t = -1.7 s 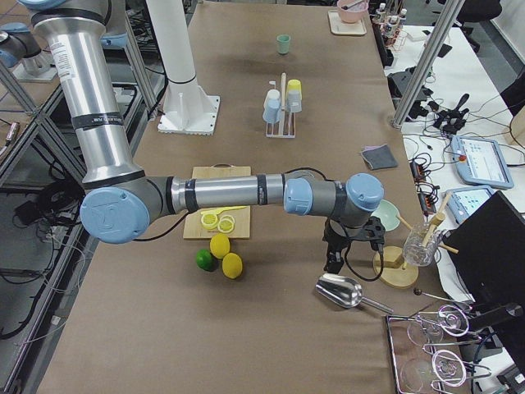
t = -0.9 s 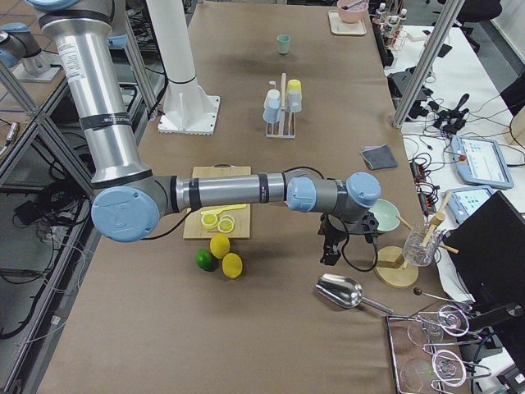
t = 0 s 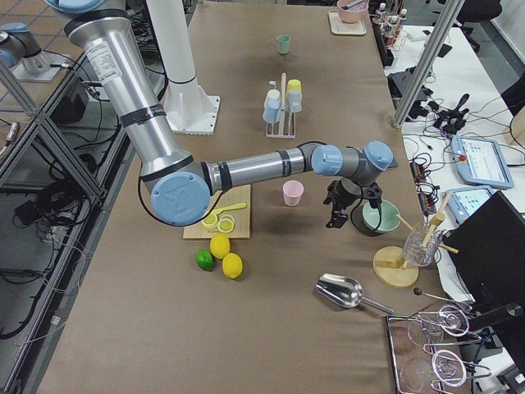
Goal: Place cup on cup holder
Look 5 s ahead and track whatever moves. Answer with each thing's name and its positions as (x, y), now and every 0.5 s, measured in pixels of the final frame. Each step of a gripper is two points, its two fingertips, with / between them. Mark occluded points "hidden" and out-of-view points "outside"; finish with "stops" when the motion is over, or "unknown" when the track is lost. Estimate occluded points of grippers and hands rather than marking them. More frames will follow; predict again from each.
robot's left gripper: outside outside outside/(321, 9) (313, 9)/(315, 18) (308, 18)/(312, 26) (299, 30)/(302, 38) (292, 32)/(294, 41) (291, 33)/(293, 42) (289, 36)/(291, 45) (283, 40)/(285, 49) (280, 44)/(281, 51)
robot's right gripper: (325, 205)/(328, 226) (319, 190)/(323, 210) (309, 187)/(312, 206) (306, 185)/(309, 203) (305, 190)/(307, 208) (306, 189)/(308, 207) (303, 186)/(304, 204) (298, 187)/(299, 206) (294, 189)/(295, 207) (292, 189)/(292, 207) (290, 190)/(290, 207)

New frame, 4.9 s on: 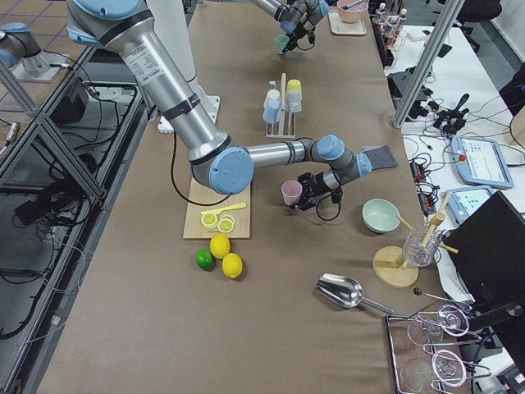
pink cup: (292, 193) (295, 191) (297, 189) hidden hidden hidden hidden (324, 120) (320, 116) (314, 110) (308, 104)
green cup: (282, 44) (294, 36) (305, 28) (321, 19) (338, 9) (343, 7) (331, 17) (320, 27) (308, 38) (296, 51) (285, 63)
robot's left gripper: (280, 43)/(282, 51) (284, 41)/(285, 48) (303, 29)/(305, 34) (323, 20)/(326, 24) (339, 13)/(342, 16) outside outside (338, 11)/(332, 9) (309, 38)/(302, 38) (293, 56)/(287, 57) (289, 60)/(283, 62)
robot's right gripper: (290, 189)/(291, 207) (288, 192)/(288, 205) (292, 188)/(293, 202) (303, 174)/(307, 190) (312, 150)/(318, 164) (314, 126)/(323, 136) (314, 117)/(326, 121) (314, 121)/(329, 120) (308, 113)/(324, 108) (297, 106)/(312, 100) (296, 102)/(310, 94)

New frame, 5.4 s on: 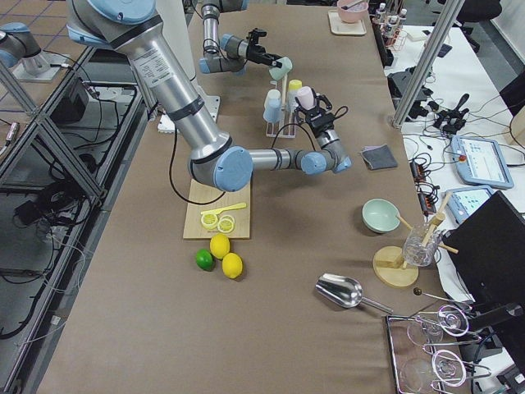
pink cup: (306, 98) (303, 94) (301, 90) (298, 89) (296, 94) (295, 104) (294, 111) stops
green cup: (281, 68) (281, 70) (281, 72) (275, 82) (272, 87) stops
robot's left gripper: (288, 61)/(282, 63) (288, 65)/(282, 66) (288, 67)/(282, 69) (288, 64)/(280, 67) (294, 57)/(286, 61) (325, 31)/(321, 40) (349, 10)/(349, 22) (351, 13)/(350, 24) (337, 16)/(338, 27) (318, 14)/(316, 24) (305, 7)/(303, 15)
robot's right gripper: (296, 97)/(311, 89) (292, 90)/(306, 82) (291, 88)/(305, 81) (289, 88)/(303, 80) (286, 89)/(299, 81) (285, 90)/(299, 82) (290, 86)/(309, 76) (305, 80)/(324, 76) (334, 81)/(343, 88) (345, 90)/(343, 107) (331, 102)/(324, 123)

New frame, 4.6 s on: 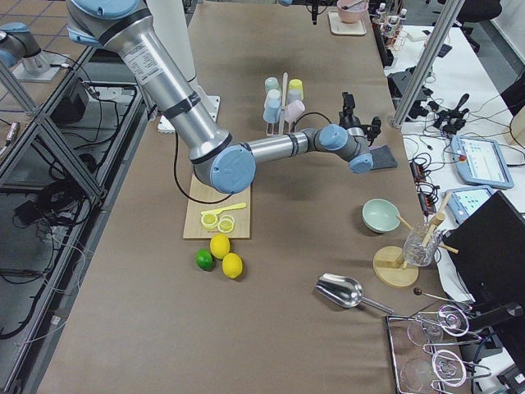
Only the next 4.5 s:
robot's left gripper: (315, 13)/(314, 23) (304, 5)/(302, 14) (297, 1)/(297, 10) (298, 1)/(297, 10) (299, 2)/(297, 10) (296, 4)/(295, 11) (288, 5)/(288, 11) (283, 1)/(283, 9) stops
robot's right gripper: (344, 93)/(341, 111) (328, 103)/(321, 124) (301, 124)/(296, 145) (284, 165)/(286, 188) (270, 186)/(280, 208) (261, 200)/(270, 221) (269, 220)/(273, 245) (282, 241)/(282, 267) (288, 242)/(287, 269) (289, 242)/(287, 269)

